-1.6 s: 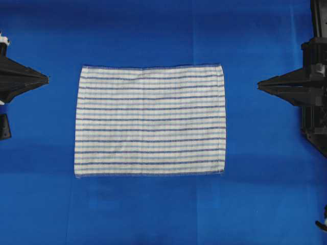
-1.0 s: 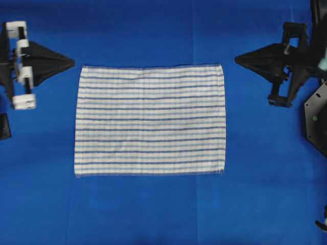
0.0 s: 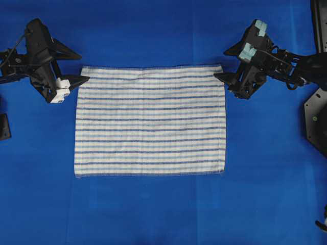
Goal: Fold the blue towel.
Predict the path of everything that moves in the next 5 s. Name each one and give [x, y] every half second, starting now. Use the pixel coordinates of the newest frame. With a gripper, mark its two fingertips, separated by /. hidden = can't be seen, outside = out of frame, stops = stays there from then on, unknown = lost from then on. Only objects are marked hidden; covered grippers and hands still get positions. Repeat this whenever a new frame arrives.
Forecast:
blue-striped white towel: [150, 120] [150, 120] [150, 119] [151, 117] [151, 119] [151, 125] [151, 141] [151, 143] stops
robot's left gripper: [78, 57]/[88, 80] [78, 60]/[88, 82] [83, 66]/[87, 74] [86, 70]/[87, 72] [86, 67]/[87, 70] [84, 96]/[84, 99] [81, 134]/[81, 137] [88, 148]/[87, 151] [89, 145]/[88, 155] [85, 127]/[83, 155] [86, 105]/[89, 131]
robot's right gripper: [215, 75]/[228, 55] [215, 75]/[227, 56] [217, 73]/[222, 64] [218, 68]/[218, 67] [219, 64]/[219, 63] [223, 90]/[223, 88] [225, 129]/[225, 127] [223, 153]/[223, 151] [218, 168]/[219, 148] [222, 165]/[222, 138] [219, 134]/[224, 109]

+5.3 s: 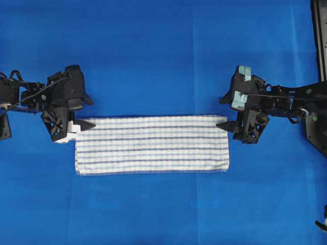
blue-striped white towel: [152, 144] [152, 144] [153, 142] [153, 142] [153, 128] [164, 111] [186, 102] [205, 101] [196, 104] [178, 114] [173, 114]
robot's left gripper: [90, 102]/[92, 127] [90, 106]/[91, 123] [90, 123]/[90, 125] [89, 120]/[89, 123] [88, 114]/[88, 116] [101, 128]/[101, 130] [161, 164]/[161, 167] [217, 179]/[218, 183] [204, 174]/[205, 177] [173, 169]/[174, 172] [160, 172]/[160, 174]
robot's right gripper: [217, 126]/[224, 103] [218, 123]/[223, 106] [220, 114]/[220, 114] [219, 110]/[219, 110] [222, 106]/[222, 105] [223, 77]/[223, 77] [214, 38]/[215, 38] [210, 27]/[210, 27] [191, 31]/[191, 31] [163, 35]/[164, 34] [152, 36]/[152, 36]

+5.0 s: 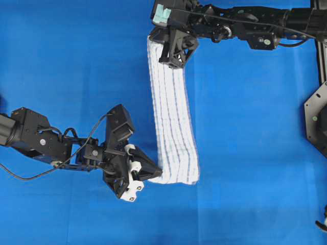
blue-striped white towel: [173, 114] [162, 114] [161, 114] [161, 114] [161, 114] [161, 114] [162, 113] [162, 112] [162, 112] [163, 132] [163, 142]
robot's left gripper: [159, 172]/[160, 174] [140, 167]/[148, 187] [121, 146]/[129, 167] [121, 49]/[133, 69] [123, 39]/[137, 58] [126, 37]/[140, 54] [133, 47]/[135, 49] [140, 45]/[141, 48] [140, 44]/[141, 46] [140, 103]/[141, 107] [145, 149]/[145, 153]
robot's right gripper: [152, 36]/[152, 36] [147, 45]/[156, 24] [168, 41]/[181, 15] [179, 45]/[193, 20] [172, 52]/[185, 29] [173, 52]/[183, 35] [177, 46]/[177, 45] [176, 46]/[176, 45] [173, 48]/[174, 47] [187, 91]/[187, 90] [190, 137]/[190, 136]

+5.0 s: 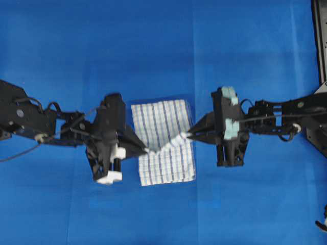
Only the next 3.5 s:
robot's left gripper: [145, 149]/[145, 153] [145, 166]/[145, 170] [143, 164]/[143, 172] [139, 154]/[135, 189] [127, 142]/[122, 178] [103, 124]/[95, 162] [57, 104]/[46, 145] [45, 100]/[37, 136]
robot's right gripper: [190, 138]/[190, 136] [189, 158]/[189, 157] [186, 175]/[187, 149] [193, 179]/[192, 147] [215, 166]/[210, 132] [253, 156]/[244, 119] [267, 120]/[265, 87] [262, 117]/[262, 84]

